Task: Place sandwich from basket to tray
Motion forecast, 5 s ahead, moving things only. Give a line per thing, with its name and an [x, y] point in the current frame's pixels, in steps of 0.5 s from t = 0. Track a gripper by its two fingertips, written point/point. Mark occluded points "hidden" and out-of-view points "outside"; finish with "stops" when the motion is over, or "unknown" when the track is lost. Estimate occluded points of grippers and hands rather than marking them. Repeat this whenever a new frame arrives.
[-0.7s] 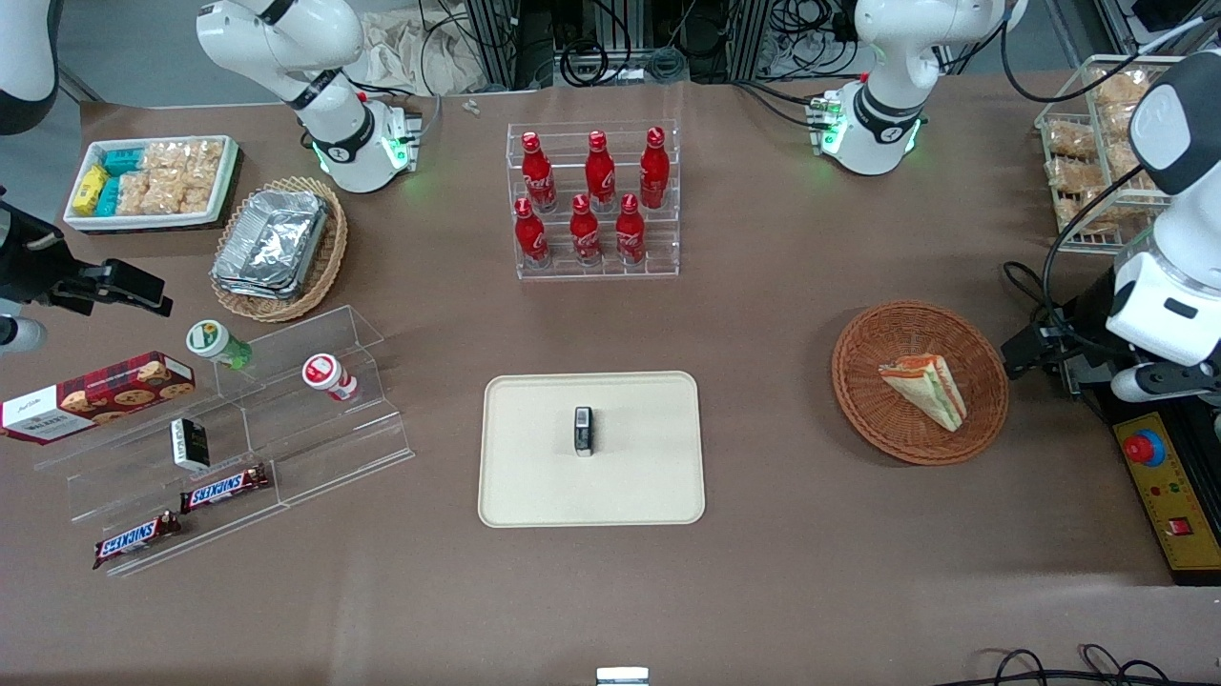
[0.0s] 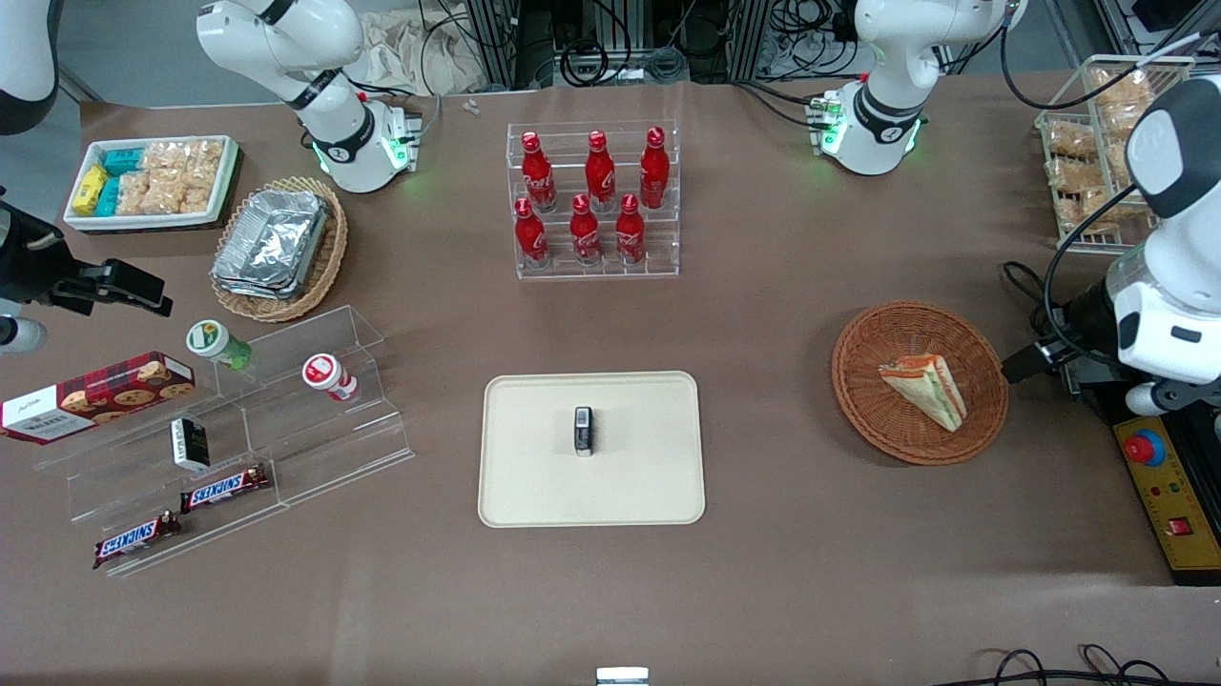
wrapped triangular sandwich: [927, 389] [927, 389] [927, 389] [927, 389] [927, 389] [928, 389] [947, 390] [993, 395] [946, 430] [801, 472] [735, 482]
gripper: [1010, 380]/[1069, 350] [980, 418]/[1005, 367] [953, 410]/[970, 360] [932, 403]/[947, 355] [921, 403]/[936, 357] [914, 404]/[925, 370] [923, 397]/[928, 380] [983, 388]/[988, 376] [956, 416]/[966, 409] [775, 452]/[785, 449] [710, 467]/[719, 465]

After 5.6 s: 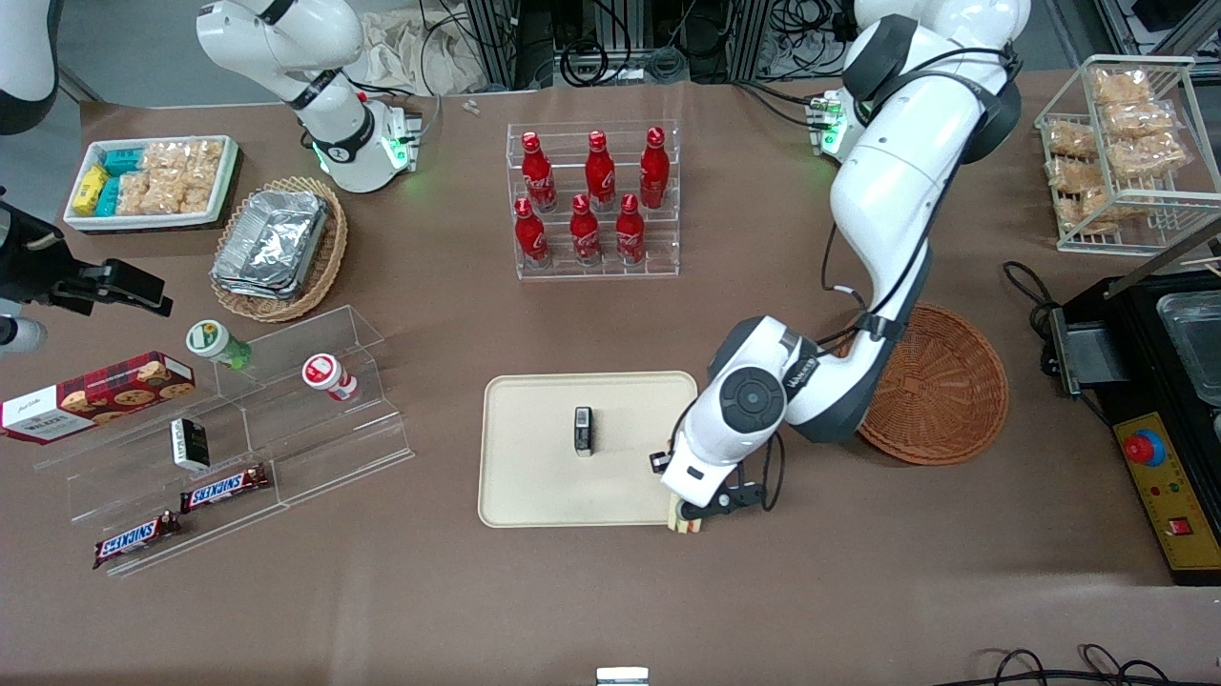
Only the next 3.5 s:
wrapped triangular sandwich: [687, 486] [673, 474] [673, 465] [678, 457] stops
gripper: [679, 471]/[688, 468] [659, 461]/[668, 459] [661, 452]/[670, 449] [670, 441]/[679, 438] [655, 446]/[695, 433] [660, 443]/[714, 423] [788, 436]/[851, 405] [905, 377]/[969, 350]

